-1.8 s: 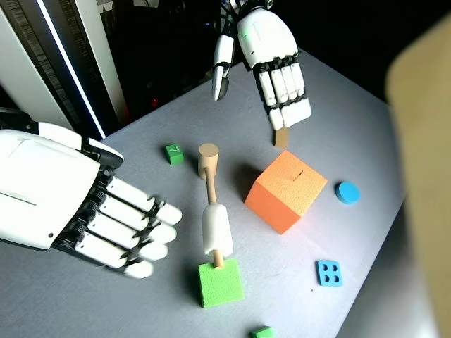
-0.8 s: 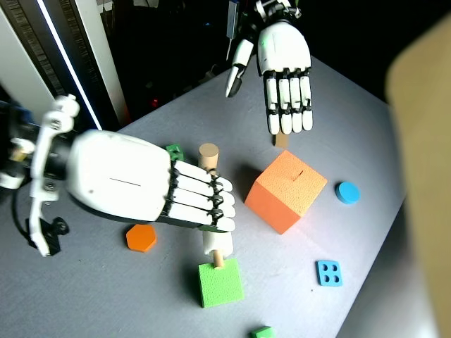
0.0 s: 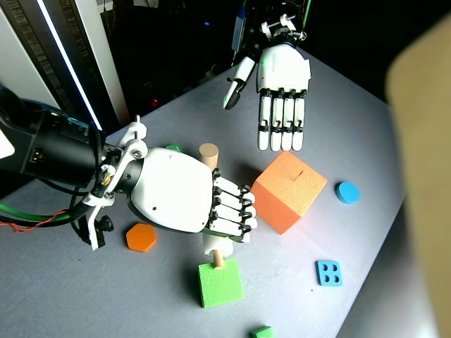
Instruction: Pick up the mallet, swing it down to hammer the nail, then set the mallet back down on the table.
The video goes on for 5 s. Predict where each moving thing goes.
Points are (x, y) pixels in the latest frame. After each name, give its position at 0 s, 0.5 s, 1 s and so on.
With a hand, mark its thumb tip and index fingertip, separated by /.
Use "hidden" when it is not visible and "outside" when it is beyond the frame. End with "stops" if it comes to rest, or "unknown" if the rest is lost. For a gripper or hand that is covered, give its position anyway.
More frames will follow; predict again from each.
wooden mallet with white grip: (214, 206) (214, 206) (214, 206) (214, 206) (213, 206) (211, 206) (211, 206) (213, 206) (214, 206) (211, 209) (203, 208)
left robot hand: (201, 183)/(252, 198) (204, 192)/(248, 207) (206, 194)/(250, 210) (205, 196)/(248, 215) (204, 197)/(246, 218) (204, 197)/(242, 216) (204, 197)/(237, 212) (206, 196)/(232, 205) (207, 196)/(227, 201) (207, 196)/(223, 202) (205, 194)/(219, 202)
right robot hand: (227, 107)/(263, 148) (233, 116)/(271, 157) (236, 120)/(274, 161) stops

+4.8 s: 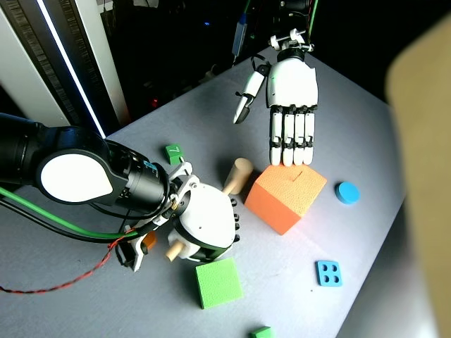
wooden mallet with white grip: (207, 212) (197, 202) (199, 186) (201, 169) (207, 164) (215, 165) (226, 168) (252, 171) (262, 178) (256, 183) (232, 198)
left robot hand: (207, 197)/(221, 206) (202, 188)/(216, 196) (207, 171)/(223, 181) (213, 153)/(230, 165) (218, 148)/(237, 160) (224, 150)/(242, 161) (235, 152)/(252, 163) (264, 154)/(281, 165) (273, 161)/(291, 173) (266, 167)/(283, 178) (240, 184)/(256, 194)

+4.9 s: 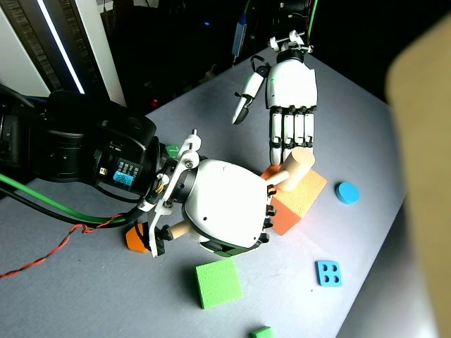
wooden mallet with white grip: (236, 200) (218, 190) (200, 180) (182, 170) (189, 175) (196, 181) (201, 186) (205, 190) (208, 195) stops
left robot hand: (243, 186)/(259, 196) (226, 176)/(242, 185) (209, 165)/(225, 174) (192, 155)/(209, 163) (197, 162)/(213, 170) (202, 168)/(217, 176) (203, 173)/(220, 181) (199, 174)/(223, 186) (195, 176)/(226, 190) (191, 171)/(230, 186) (168, 168)/(209, 200)
right robot hand: (235, 123)/(275, 164) (235, 123)/(275, 164) (235, 123)/(275, 165) (235, 123)/(275, 165) (239, 114)/(282, 157) (243, 106)/(290, 149) (244, 100)/(293, 143) (240, 96)/(288, 140) (235, 93)/(284, 137) (229, 90)/(274, 138) (225, 92)/(265, 127)

